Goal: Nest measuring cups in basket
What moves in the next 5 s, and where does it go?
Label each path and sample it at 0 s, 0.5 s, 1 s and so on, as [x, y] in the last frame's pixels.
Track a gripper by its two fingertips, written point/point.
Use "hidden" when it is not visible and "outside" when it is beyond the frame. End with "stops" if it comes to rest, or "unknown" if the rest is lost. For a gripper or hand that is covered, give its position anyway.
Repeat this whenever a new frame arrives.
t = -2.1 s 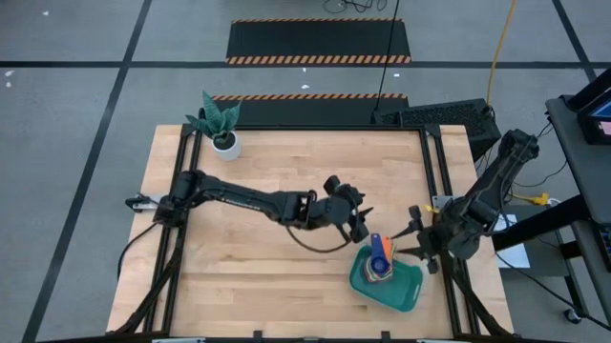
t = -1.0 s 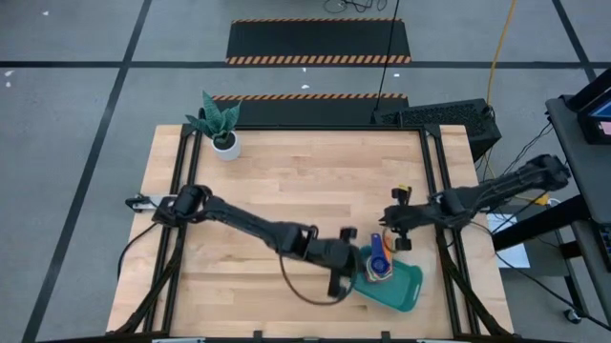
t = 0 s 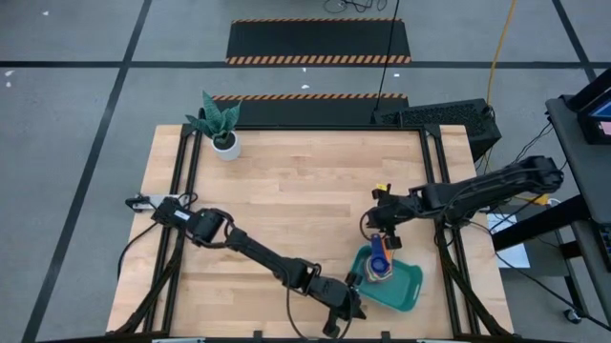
robot's right gripper: [367, 226]/[367, 225] [370, 230]/[370, 229] [379, 232]/[379, 231] [368, 228]/[368, 227] [371, 236]/[371, 235] [382, 243]/[381, 242] [381, 244]/[381, 243] [380, 235]/[379, 234] [387, 244]/[387, 243] [392, 253]/[392, 251] [393, 253]/[393, 252]

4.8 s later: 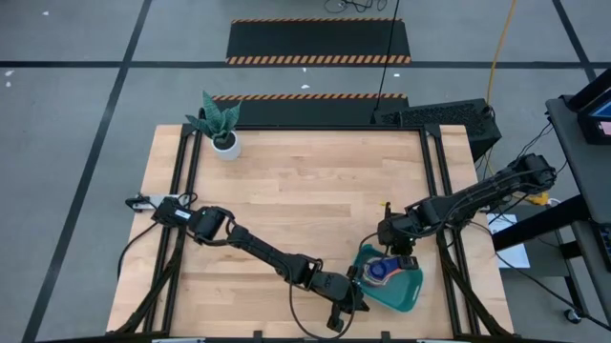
robot's left gripper: [369, 309]/[368, 310] [369, 309]/[368, 310] [369, 309]/[368, 311] [370, 310]/[369, 311] [370, 310]/[370, 311] [370, 310]/[370, 311] [369, 313]/[369, 314] [370, 313]/[370, 314] [371, 313]/[370, 314] [373, 312]/[372, 313] [371, 279]/[371, 280]
robot's right gripper: [393, 253]/[392, 252] [394, 253]/[394, 252] [392, 243]/[392, 242] [398, 252]/[398, 251] [403, 262]/[404, 261] [405, 268]/[405, 267] [403, 266]/[404, 265] [405, 272]/[405, 271] [407, 274]/[407, 273] [404, 270]/[404, 269] [381, 247]/[381, 246]

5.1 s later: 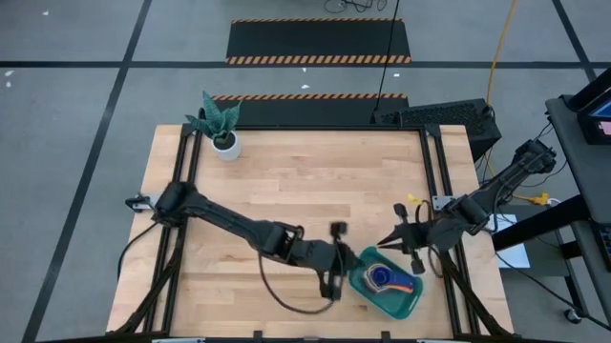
robot's left gripper: [367, 265]/[366, 267] [344, 226]/[344, 227] [332, 213]/[332, 215] [344, 239]/[344, 240] [346, 255]/[346, 256] [350, 258]/[350, 259] [359, 272]/[359, 273] [361, 285]/[361, 286] [353, 263]/[353, 264] [356, 280]/[356, 281] [353, 276]/[353, 278]
robot's right gripper: [379, 247]/[379, 245] [378, 244]/[378, 243] [376, 225]/[376, 224] stops

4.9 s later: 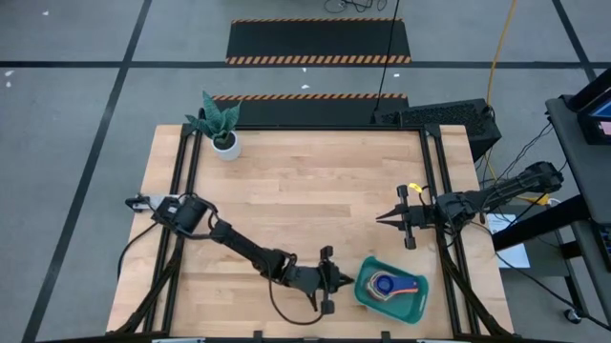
teal plastic basket: [391, 290] [402, 294] stops
robot's left gripper: [354, 282]/[354, 283] [366, 286]/[366, 287] [365, 306]/[364, 307] [344, 279]/[344, 280] [317, 248]/[317, 249] [293, 233]/[293, 235] [286, 227]/[286, 229] [267, 212]/[268, 213] [253, 209]/[253, 211] [246, 208]/[246, 209] [245, 207]/[245, 208]

